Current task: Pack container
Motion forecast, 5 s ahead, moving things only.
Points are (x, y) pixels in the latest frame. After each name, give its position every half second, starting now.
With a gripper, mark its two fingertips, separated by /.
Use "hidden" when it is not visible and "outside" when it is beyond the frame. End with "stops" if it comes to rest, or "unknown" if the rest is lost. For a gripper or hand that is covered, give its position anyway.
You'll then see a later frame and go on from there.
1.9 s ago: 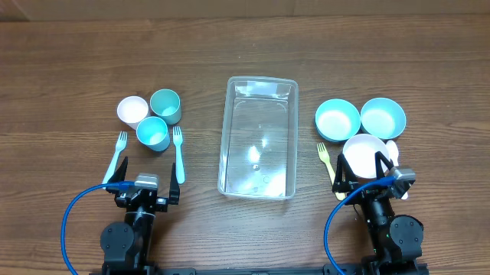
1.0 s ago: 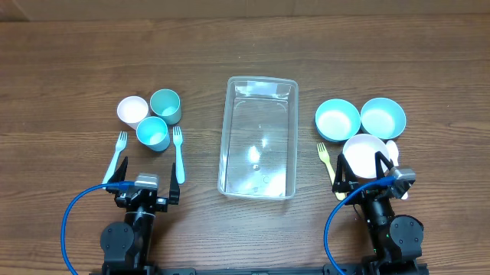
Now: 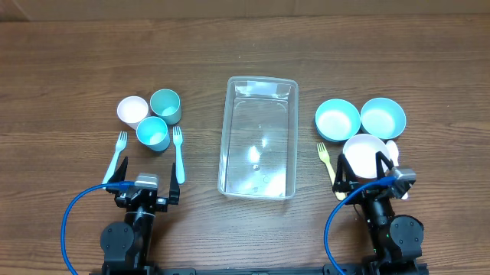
white bowl: (365, 156) (365, 156) (365, 156) (365, 156) (365, 156) (365, 156) (363, 156) (351, 148) (332, 135) (313, 122) (291, 115)
robot's right gripper: (341, 155)/(377, 154) (373, 150)/(415, 160) (349, 145)/(391, 153) (370, 143)/(405, 155) (386, 144)/(410, 155) (371, 161)/(390, 171) (374, 164)/(383, 169) (377, 167)/(379, 168) (385, 161)/(386, 161) (368, 126)/(368, 126) (289, 117)/(289, 117)

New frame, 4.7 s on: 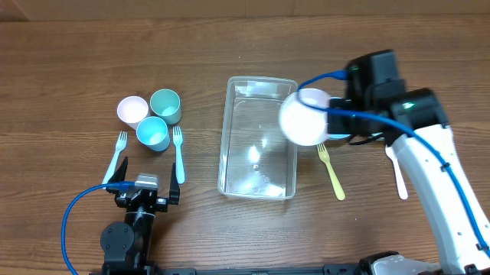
white bowl: (305, 117) (281, 115) (257, 112) (257, 119) (264, 117) stops
robot's right gripper: (330, 118)/(330, 118) (281, 113)/(281, 113) (281, 111)/(282, 111) (278, 119)/(282, 118) (262, 107)/(285, 104) (352, 98)/(366, 101) (385, 108)/(415, 126) (389, 130)/(405, 141) (395, 127)/(410, 137) (390, 133)/(401, 141) (393, 138)/(395, 139)

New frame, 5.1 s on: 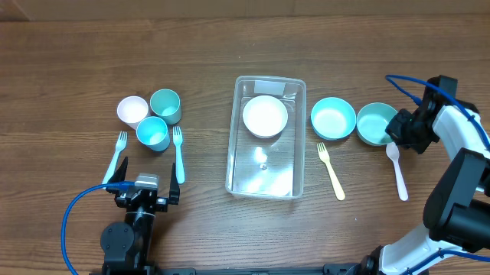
teal green bowl: (377, 124) (354, 104) (323, 93) (272, 105) (262, 106) (263, 110) (265, 115) stops
robot's right gripper: (394, 139)/(394, 139) (414, 110)/(414, 110) (334, 99)/(334, 99) (291, 103)/(292, 103) (285, 100)/(286, 100) (286, 106)/(287, 106) (277, 107)/(297, 105) (352, 90)/(374, 97) (343, 123)/(361, 131) (348, 129)/(352, 131) (350, 131)/(350, 131)

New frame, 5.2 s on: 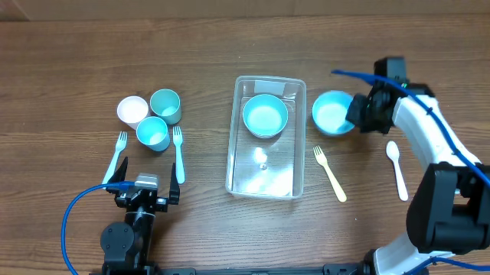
light blue bowl: (335, 113) (325, 89) (268, 109) (263, 109) (265, 115) stops
robot's right gripper: (357, 119)/(357, 119) (350, 95)/(350, 95) (293, 106)/(294, 106) (287, 105)/(288, 105) (274, 103)/(300, 101) (310, 113)/(346, 112) (330, 162)/(367, 162) (342, 161)/(373, 163) (335, 166)/(362, 166) (328, 173)/(353, 171) (319, 180)/(341, 178)

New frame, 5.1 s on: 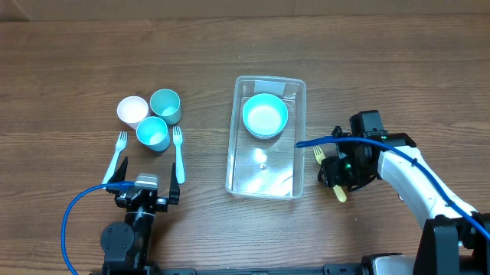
yellow plastic fork: (330, 174) (330, 174) (330, 174) (330, 174) (338, 173) (346, 172) stops
robot's right gripper: (321, 179)/(335, 178) (322, 177)/(322, 177) (320, 169)/(320, 169) (320, 170)/(320, 170) (319, 169)/(319, 169) (339, 166)/(339, 166) (345, 155)/(345, 155) (344, 165)/(362, 169) (329, 166)/(359, 174) (339, 170)/(365, 177) (346, 171)/(356, 173)

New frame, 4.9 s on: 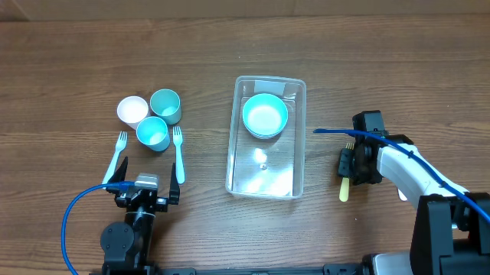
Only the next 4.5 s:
yellow plastic fork: (346, 172) (351, 176) (354, 133) (292, 116) (288, 126) (296, 125) (340, 132) (337, 131) (294, 126) (288, 131)
robot's right gripper: (344, 171)/(358, 174) (349, 175)/(353, 176) (351, 129)/(354, 129) (290, 115)/(293, 114) (287, 124)/(290, 124) (296, 125)/(298, 125) (340, 129)/(343, 129) (334, 130)/(337, 130) (292, 125)/(295, 125) (281, 124)/(297, 124)

